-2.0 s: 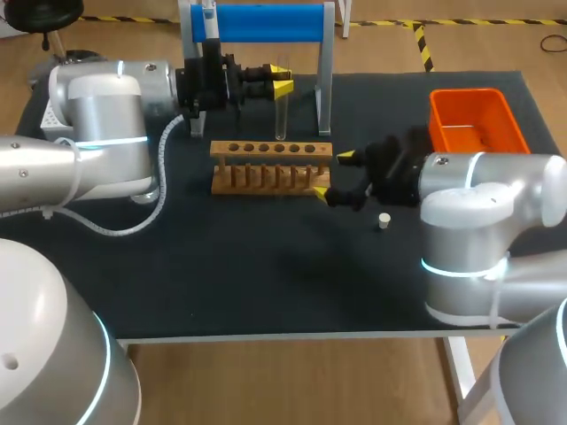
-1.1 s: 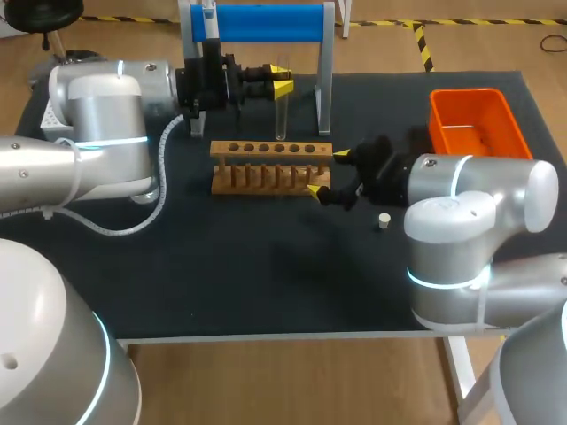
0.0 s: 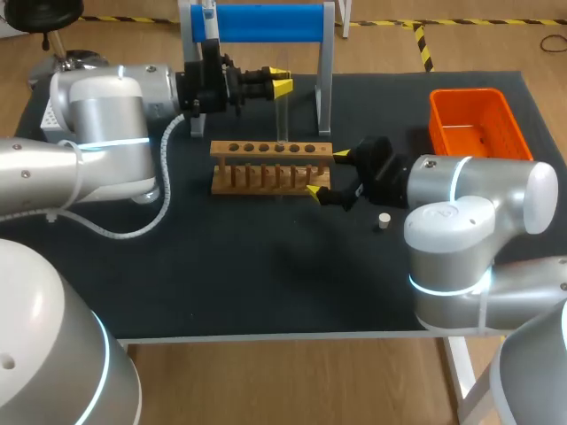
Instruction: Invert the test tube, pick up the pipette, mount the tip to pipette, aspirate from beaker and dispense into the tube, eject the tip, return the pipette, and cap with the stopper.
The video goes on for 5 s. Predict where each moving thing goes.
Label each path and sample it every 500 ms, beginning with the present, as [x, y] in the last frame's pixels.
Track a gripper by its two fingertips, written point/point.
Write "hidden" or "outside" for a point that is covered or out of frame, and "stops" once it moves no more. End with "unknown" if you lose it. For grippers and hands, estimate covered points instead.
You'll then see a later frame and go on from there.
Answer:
clear glass test tube: [283, 98] [284, 102] [283, 105] [283, 107] [283, 108] [283, 110] [282, 112] [281, 116] [280, 117] [280, 120] [279, 122]
robot's left gripper: [291, 76]/[292, 81] [293, 81]/[295, 86] [293, 85]/[294, 91] [293, 88]/[294, 94] [293, 87]/[295, 94] [292, 87]/[294, 94] [291, 90]/[293, 97] [290, 96]/[291, 103] [289, 98]/[290, 105] [289, 101]/[291, 107] [287, 103]/[289, 110]

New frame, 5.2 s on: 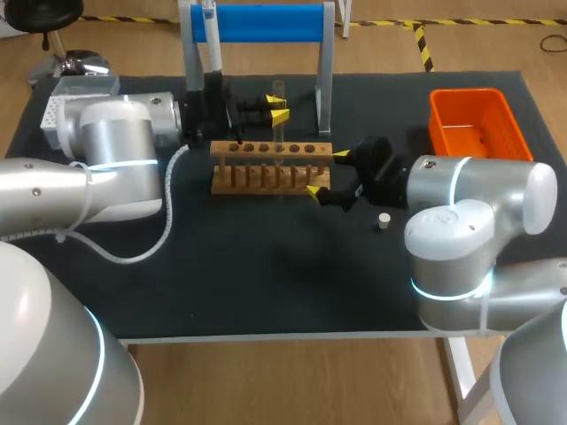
clear glass test tube: [278, 123] [279, 127] [280, 130] [279, 133] [278, 135] [279, 138] stops
robot's left gripper: [287, 104]/[289, 110] [288, 107]/[290, 114] [288, 111]/[290, 117] [287, 114]/[289, 120] [286, 116]/[288, 122] [285, 113]/[291, 131] [280, 109]/[289, 135] [238, 115]/[249, 139] [202, 127]/[217, 152] [165, 130]/[187, 152] [55, 159]/[91, 173]

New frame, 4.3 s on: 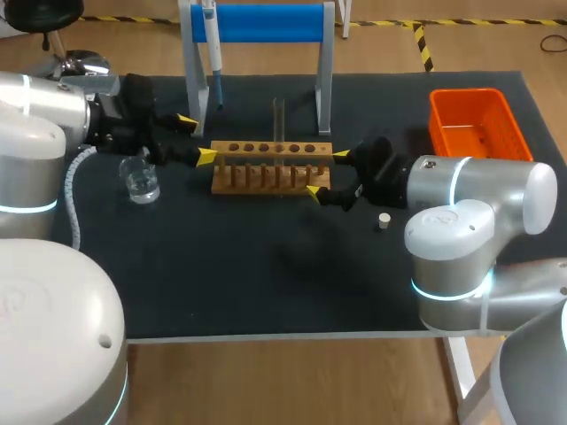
robot's left gripper: [197, 127]/[213, 152] [95, 148]/[125, 165] [20, 163]/[64, 170] [25, 147]/[70, 150] [33, 129]/[77, 131] [42, 114]/[84, 116] [50, 107]/[89, 109] [57, 103]/[89, 105] [66, 97]/[87, 99] [70, 97]/[87, 98] [72, 97]/[88, 98]

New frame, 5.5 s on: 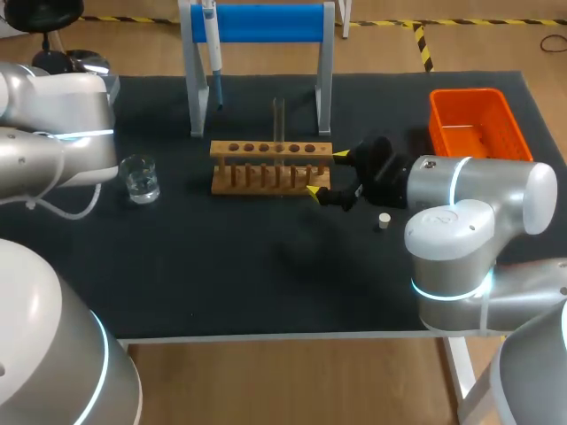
robot's left gripper: [73, 96]/[89, 97] [75, 96]/[89, 97] [77, 97]/[86, 97] [78, 97]/[84, 98] [80, 97]/[83, 98] [79, 96]/[82, 96] [78, 88]/[81, 88] [76, 78]/[79, 79] [73, 59]/[77, 60] [122, 63]/[125, 64] [140, 76]/[143, 77]

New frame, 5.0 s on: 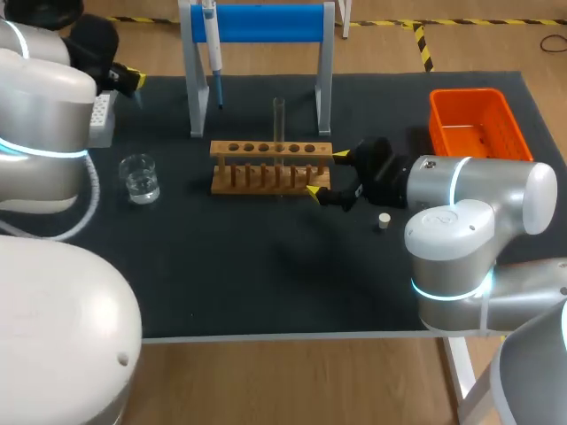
translucent blue pipette tip: [138, 94] [127, 93] [189, 116] [243, 128] [262, 134] stops
robot's left gripper: [140, 76]/[143, 77] [129, 74]/[132, 75] [193, 100]/[195, 102] [254, 113]/[255, 115] [273, 118]/[275, 121] stops
robot's right gripper: [307, 188]/[329, 160] [307, 188]/[329, 160] [307, 188]/[329, 160] [307, 188]/[329, 160] [307, 188]/[329, 160] [307, 189]/[329, 161] [323, 195]/[343, 164] [339, 202]/[349, 165] [351, 202]/[352, 162] [322, 186]/[317, 148] [302, 178]/[294, 142]

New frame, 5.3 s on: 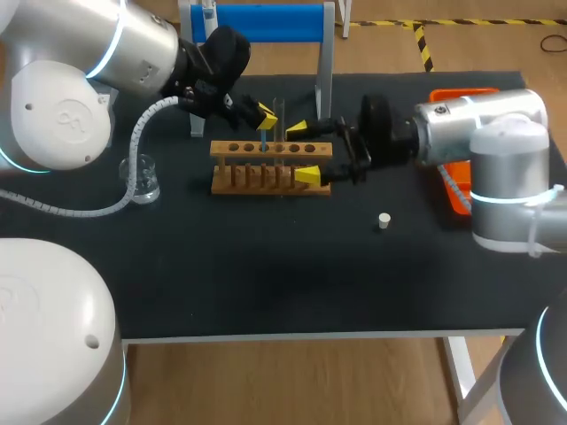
translucent blue pipette tip: [264, 135] [264, 135] [264, 135] [264, 135] [264, 135] [265, 136] [276, 142] [325, 160] [380, 169] [412, 176] [419, 183]
robot's left gripper: [273, 118]/[275, 121] [273, 118]/[275, 121] [273, 118]/[275, 121] [273, 118]/[275, 121] [273, 118]/[275, 121] [273, 119]/[275, 121] [269, 112]/[279, 128] [264, 104]/[284, 136] stops
robot's right gripper: [291, 173]/[282, 138] [272, 164]/[265, 129] [262, 158]/[256, 124] [254, 152]/[251, 128] [250, 148]/[247, 132] [247, 141]/[247, 138] [256, 146]/[255, 143] [310, 168]/[309, 166] [366, 176]/[365, 174] [398, 183]/[397, 181] [403, 190]/[402, 187]

